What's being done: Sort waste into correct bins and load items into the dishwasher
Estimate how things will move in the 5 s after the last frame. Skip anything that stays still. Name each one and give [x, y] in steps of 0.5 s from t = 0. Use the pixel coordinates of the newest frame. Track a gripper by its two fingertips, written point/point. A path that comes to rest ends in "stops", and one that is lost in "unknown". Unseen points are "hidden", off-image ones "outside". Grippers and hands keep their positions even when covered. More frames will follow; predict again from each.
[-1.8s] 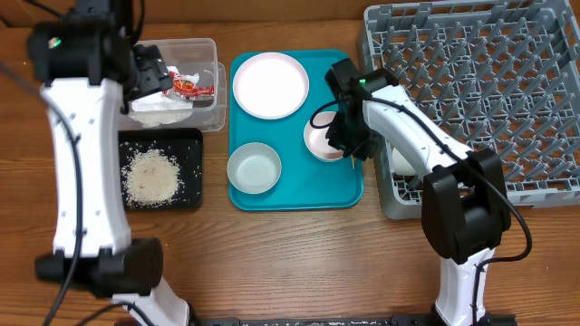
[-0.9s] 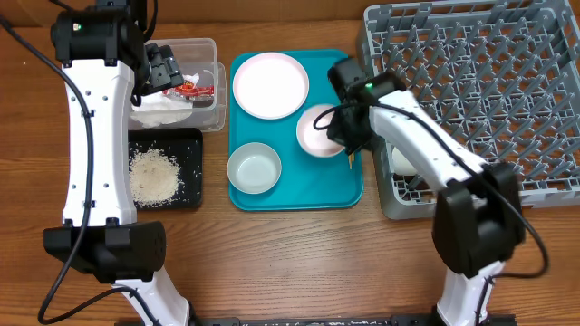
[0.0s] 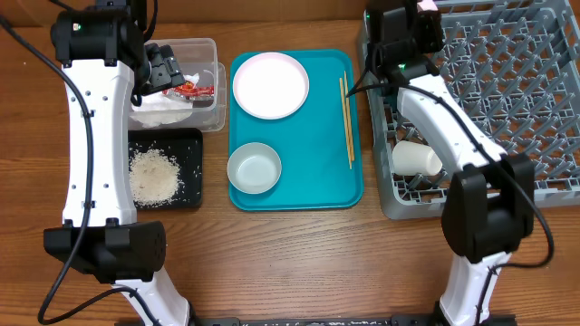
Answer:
small pink bowl: [420, 18] [436, 63] [429, 65] [426, 65] [424, 65] [427, 62] [434, 56] [439, 49] [434, 38] [429, 26] [420, 25]
robot's right gripper: [434, 17]/[440, 16] [439, 20]/[442, 19] outside [458, 6]/[495, 9] [440, 53]/[456, 62] [441, 76]/[453, 85] [444, 83]/[444, 84] [484, 28]/[484, 29] outside outside [433, 12]/[433, 12]

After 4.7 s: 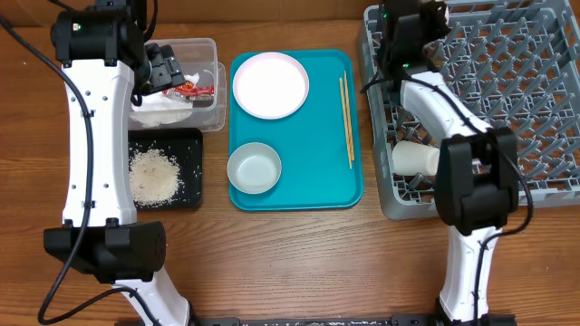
small pink bowl: [427, 22] [416, 27] [404, 32] [396, 32] [391, 31] [392, 37] [394, 52] [388, 58] stops
robot's right gripper: [438, 9]/[438, 9] [430, 14]/[430, 14] [410, 21]/[413, 19] [403, 23]/[406, 20] [385, 27]/[389, 24] [390, 40]/[394, 38] [375, 47]/[389, 41] [327, 59]/[356, 45] [265, 134]/[291, 127] [271, 164]/[292, 163] [285, 167]/[293, 167]

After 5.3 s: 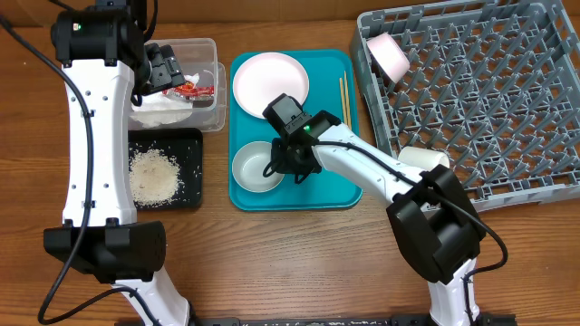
pale grey bowl: [258, 167] [265, 165] [359, 53] [420, 59] [441, 68] [435, 80] [427, 89] [411, 91] [414, 84] [448, 80] [441, 95]
robot's right gripper: [286, 167]/[293, 167] [293, 170]/[293, 170] [424, 54]/[424, 54] [463, 58]/[464, 58] [452, 70]/[453, 70] [447, 85]/[447, 85] [438, 85]/[438, 85] [395, 94]/[399, 92] [421, 76]/[421, 76] [454, 73]/[454, 73] [449, 87]/[449, 86]

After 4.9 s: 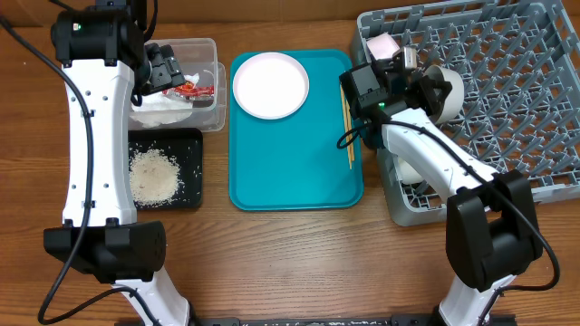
pale grey bowl: [444, 93] [428, 100] [412, 107] [402, 107] stops
pink plate: [270, 85] [270, 85] [270, 85] [270, 85] [270, 85] [272, 91] [277, 105] [282, 119] [286, 118] [334, 53] [435, 46]
robot's right gripper: [451, 87]/[451, 87] [432, 88]/[432, 88] [405, 98]/[411, 94] [354, 79]/[385, 66] [261, 79]/[290, 65] [289, 100]/[308, 103] [296, 109]/[305, 111] [317, 136]/[323, 138] [322, 132]/[322, 132] [402, 36]/[402, 36] [518, 29]/[518, 29]

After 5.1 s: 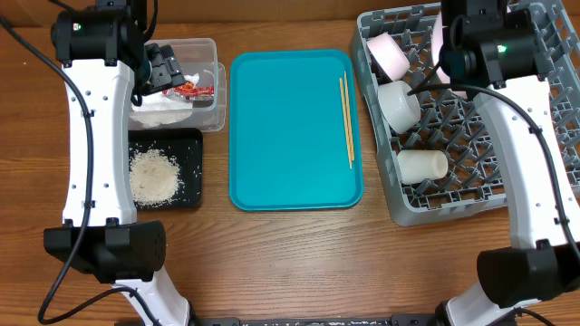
pink plate: [456, 50] [444, 69] [454, 58] [444, 76] [449, 79] stops
robot's right gripper: [521, 33]/[521, 33] [493, 52]/[493, 52] [500, 45]/[501, 45] [452, 62]/[499, 45] [426, 55]/[481, 44] [330, 99]/[376, 85] [315, 120]/[354, 107] [320, 115]/[356, 108] [324, 114]/[359, 109] [323, 128]/[352, 121] [319, 120]/[343, 114]

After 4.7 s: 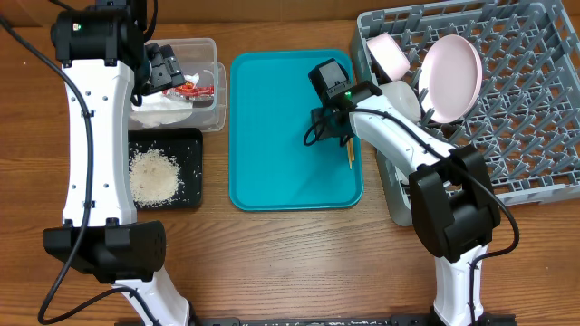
wooden chopstick: [345, 123] [344, 122] [343, 121] [340, 120] [343, 120] [346, 120] [344, 120] [342, 120] [334, 121] [322, 122] [317, 123]
wooden chopstick: [349, 116] [348, 115] [347, 114] [348, 114] [350, 114] [350, 114] [349, 115] [347, 115] [341, 117] [331, 120] [322, 122]
robot's right gripper: [323, 127]/[347, 121] [318, 122]/[341, 115] [325, 117]/[347, 108] [325, 113]/[347, 103] [320, 121]/[339, 112] [322, 120]/[343, 110] [332, 115]/[353, 106] [329, 119]/[348, 111] [325, 122]/[344, 115] [317, 129]/[336, 120] [302, 135]/[322, 122]

